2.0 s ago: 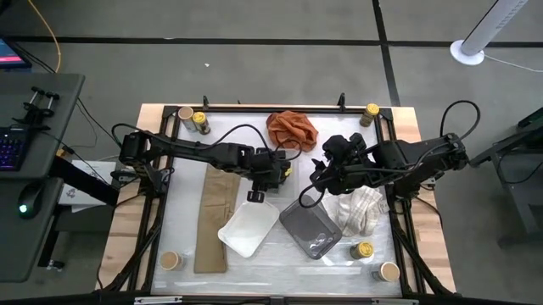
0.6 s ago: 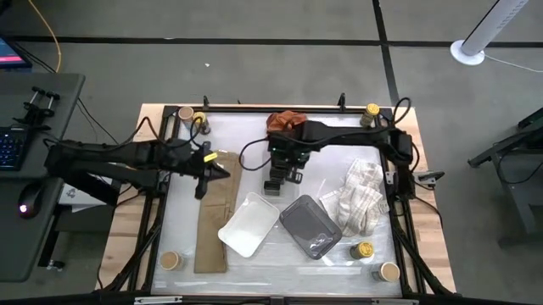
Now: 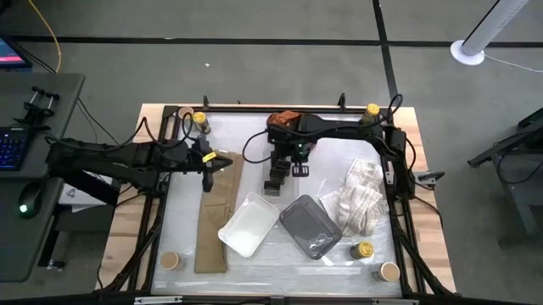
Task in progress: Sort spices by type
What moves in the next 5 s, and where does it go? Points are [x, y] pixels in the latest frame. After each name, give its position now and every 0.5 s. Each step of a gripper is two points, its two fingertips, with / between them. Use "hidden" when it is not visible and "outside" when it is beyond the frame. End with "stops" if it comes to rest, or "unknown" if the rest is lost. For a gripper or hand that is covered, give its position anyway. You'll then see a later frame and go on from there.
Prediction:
robot's left gripper: [232, 162]/[232, 162] [233, 157]/[233, 157] [232, 144]/[232, 144] [231, 138]/[231, 138] [219, 119]/[220, 120] [205, 109]/[212, 114] [198, 114]/[199, 114] [199, 113]/[199, 113] [202, 118]/[202, 118] [217, 129]/[217, 129] [234, 130]/[234, 130]
robot's right gripper: [298, 161]/[298, 161] [293, 161]/[293, 161] [291, 167]/[291, 167] [296, 165]/[296, 165] [298, 145]/[298, 145] [294, 148]/[294, 148] [294, 147]/[294, 147] [292, 146]/[292, 146] stops

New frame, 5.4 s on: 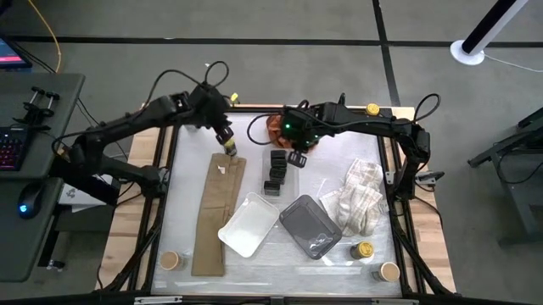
yellow-lidded spice jar: [228, 145] [229, 147] [228, 147] hidden [236, 184] hidden hidden hidden hidden [248, 211] [248, 211]
robot's left gripper: [227, 118]/[230, 123] [221, 130]/[232, 142] [222, 136]/[233, 148] [224, 137]/[230, 143] [230, 163]/[228, 174] [244, 205]/[238, 215] [250, 203]/[243, 213] [251, 204]/[243, 215] [251, 198]/[242, 213] [246, 154]/[249, 173] [237, 146]/[243, 163]
robot's right gripper: [295, 148]/[295, 148] [301, 150]/[301, 150] [301, 154]/[301, 154] [306, 147]/[306, 147] [307, 140]/[307, 140] [306, 141]/[306, 141] [308, 162]/[308, 162] [315, 177]/[315, 177] [325, 179]/[325, 179] [353, 221]/[353, 221] [365, 252]/[376, 246]

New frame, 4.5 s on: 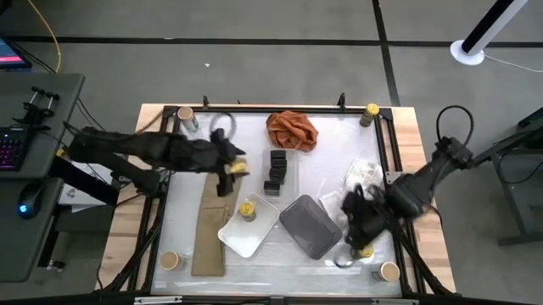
robot's left gripper: [246, 154]/[249, 173] [237, 146]/[243, 163] [237, 147]/[243, 164] [237, 147]/[243, 164] [237, 147]/[243, 164] [237, 147]/[243, 163] [237, 146]/[243, 163] [236, 147]/[243, 163] [236, 147]/[243, 163] [236, 146]/[243, 162] [232, 153]/[238, 169]
robot's right gripper: [353, 221]/[353, 221] [365, 252]/[376, 246] [359, 253]/[375, 244] [356, 253]/[372, 244] [357, 255]/[371, 247] [355, 246]/[365, 237] [279, 219]/[283, 207] [275, 218]/[278, 205] stops

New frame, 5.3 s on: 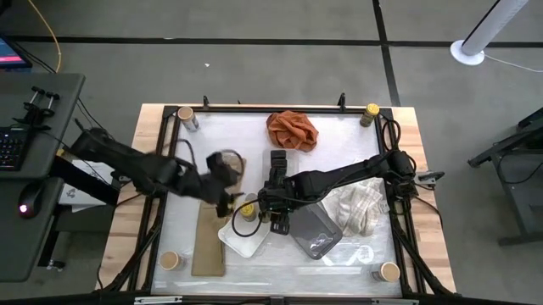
robot's left gripper: [240, 173]/[244, 191] [256, 194]/[260, 210] [267, 210]/[267, 211] [269, 212]/[269, 212] [268, 212]/[268, 212] [264, 204]/[264, 204] [242, 176]/[242, 176] [225, 154]/[225, 154] [229, 153]/[229, 153] [256, 134]/[256, 134] [243, 107]/[243, 107]
robot's right gripper: [274, 217]/[276, 204] [273, 217]/[276, 204] [274, 217]/[276, 204] [276, 217]/[278, 203] [276, 219]/[279, 201] [270, 220]/[273, 201] [278, 211]/[280, 192] [306, 185]/[312, 167] [346, 140]/[364, 142] [366, 111]/[382, 117] [376, 109]/[377, 109]

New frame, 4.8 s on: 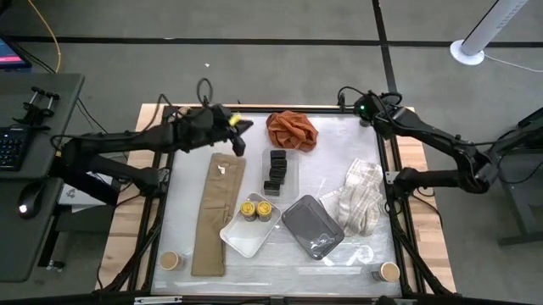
yellow-lidded spice jar: [369, 115] hidden hidden hidden hidden hidden hidden [319, 154] [317, 177] [318, 179] [319, 181]
robot's left gripper: [253, 122]/[253, 122] [231, 96]/[231, 96] [228, 96]/[228, 96] stops
robot's right gripper: [376, 110]/[378, 111] [376, 108]/[376, 108] [379, 104]/[379, 104] [376, 109]/[376, 109] [367, 112]/[367, 112] [355, 117]/[355, 117] [337, 129]/[337, 129] [321, 152]/[321, 152] [332, 160]/[332, 160] [324, 164]/[327, 161] [326, 192]/[332, 179]

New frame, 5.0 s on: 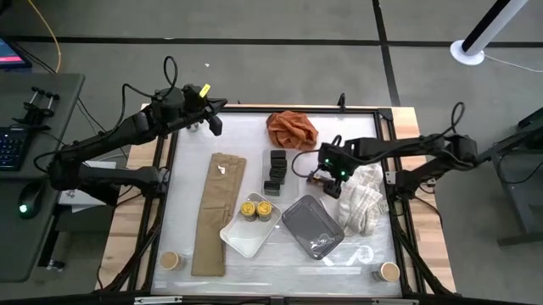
yellow-lidded spice jar: [319, 181] [309, 173] [299, 165] [287, 159] [272, 160] [267, 161] [260, 158] [251, 151] [242, 143] [241, 142] [251, 149]
robot's left gripper: [227, 100]/[227, 100] [226, 104]/[226, 104] [231, 106]/[233, 108] [251, 127]/[255, 143] [259, 148]/[260, 169] [259, 147]/[262, 167] [263, 155]/[262, 173] [261, 153]/[263, 166] [233, 135]/[238, 146] [227, 138]/[227, 147] [244, 147]/[244, 155]
robot's right gripper: [326, 192]/[332, 179] [326, 192]/[332, 177] [327, 181]/[331, 171] [297, 167]/[298, 156] [282, 165]/[282, 153] [274, 169]/[276, 157] [272, 170]/[274, 158] [273, 166]/[275, 150] [287, 162]/[290, 144] [266, 151]/[271, 139] [261, 152]/[263, 140]

